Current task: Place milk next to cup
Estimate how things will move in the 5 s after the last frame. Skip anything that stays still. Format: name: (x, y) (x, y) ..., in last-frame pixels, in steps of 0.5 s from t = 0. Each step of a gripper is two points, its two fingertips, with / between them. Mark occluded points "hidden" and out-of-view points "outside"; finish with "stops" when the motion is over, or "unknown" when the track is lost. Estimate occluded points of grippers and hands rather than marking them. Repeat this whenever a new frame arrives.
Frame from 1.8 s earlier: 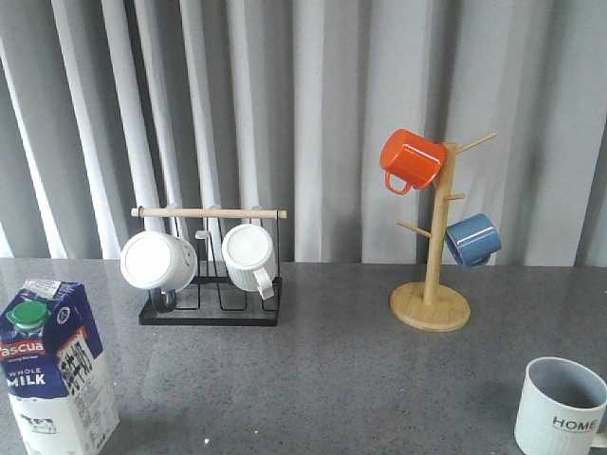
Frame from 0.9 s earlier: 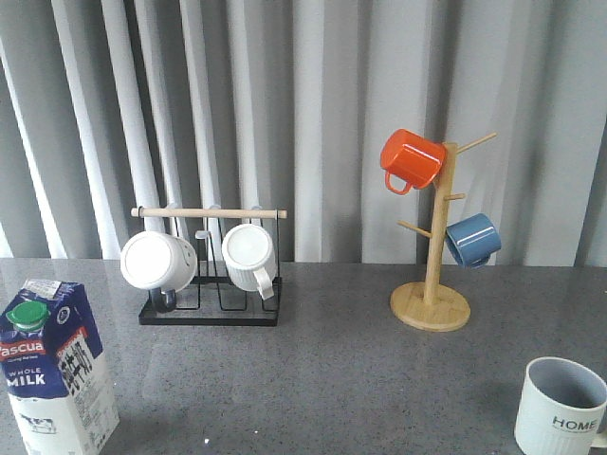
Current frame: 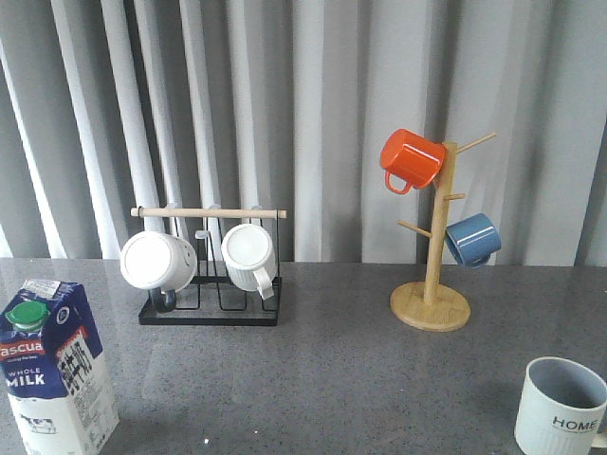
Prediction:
white HOME mug: (564, 409) (564, 409) (564, 409) (564, 409) (564, 409) (564, 409) (564, 409) (565, 409) (566, 409) (570, 407) (551, 393)

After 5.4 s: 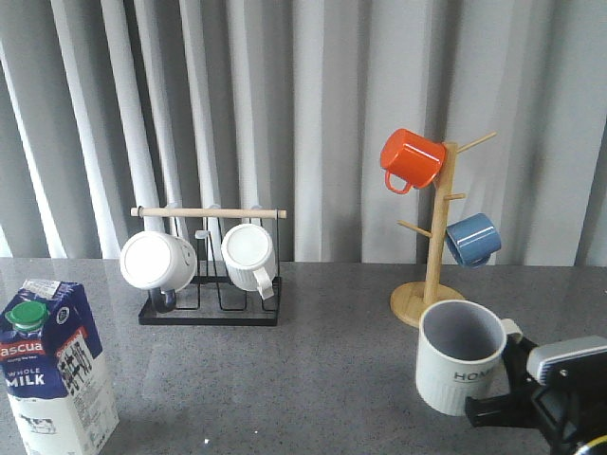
white HOME mug: (463, 357) (411, 371) (369, 385) (365, 392) (359, 393) (355, 394) stops
robot's left gripper: outside outside outside outside outside outside outside outside outside outside outside/(55, 346)
robot's right gripper: (540, 348)/(543, 347) (433, 350)/(436, 350) (430, 382)/(432, 382) (426, 388)/(430, 388) (409, 394)/(432, 392) (407, 399)/(431, 395) (430, 444)/(456, 438) (458, 414)/(462, 412) outside outside outside

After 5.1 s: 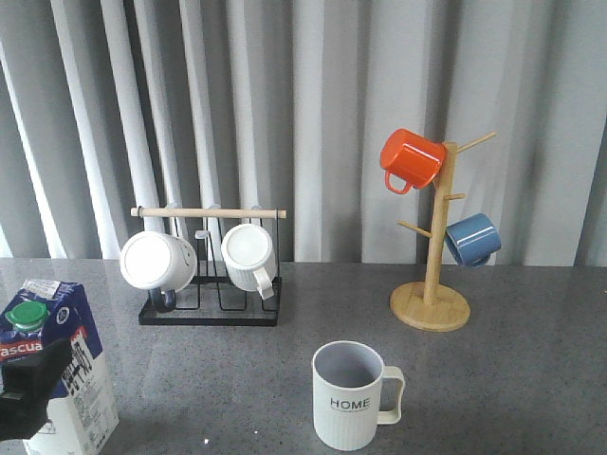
blue and white milk carton: (58, 371) (58, 371) (58, 371) (58, 371) (57, 371) (55, 371) (55, 371) (55, 371) (56, 370) (48, 370) (41, 334)
robot's left gripper: outside/(58, 341) outside/(26, 329) outside/(52, 327) (2, 329)/(67, 332) outside/(32, 317) outside/(38, 323) outside/(53, 320) (9, 329)/(65, 331) (20, 332)/(74, 334) (10, 331)/(45, 328) outside/(32, 286)

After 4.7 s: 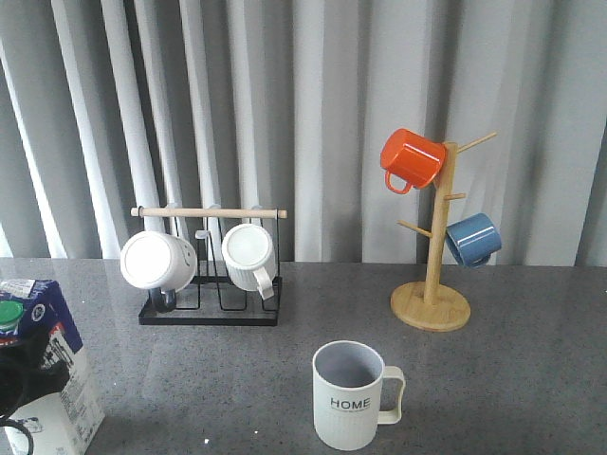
blue and white milk carton: (43, 370) (40, 311) (104, 317) (170, 323) (215, 339) (246, 360) (246, 359) (245, 357) (245, 357) (247, 358) (250, 359)
robot's left gripper: (7, 330)/(42, 326) outside/(21, 269) (67, 285)/(99, 286) (140, 260)/(170, 259) (208, 295)/(239, 297) (233, 315)/(265, 317) (229, 316)/(261, 316) (226, 317)/(259, 316) (230, 320)/(262, 319) (233, 318)/(265, 318) (230, 315)/(273, 314)

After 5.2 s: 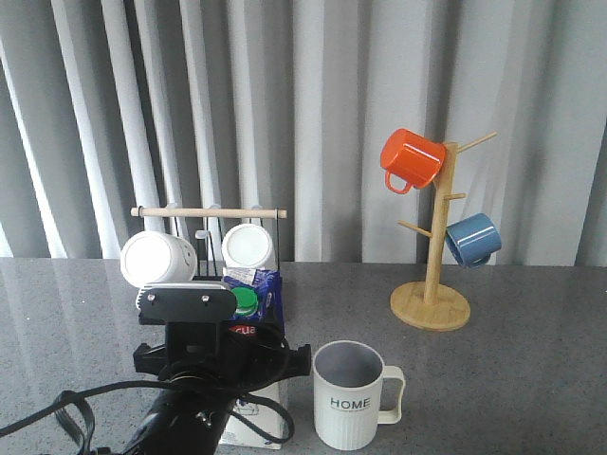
robot's left gripper: (229, 311)/(272, 310) (233, 293)/(277, 295) (192, 231)/(241, 230) outside outside outside outside outside outside stops

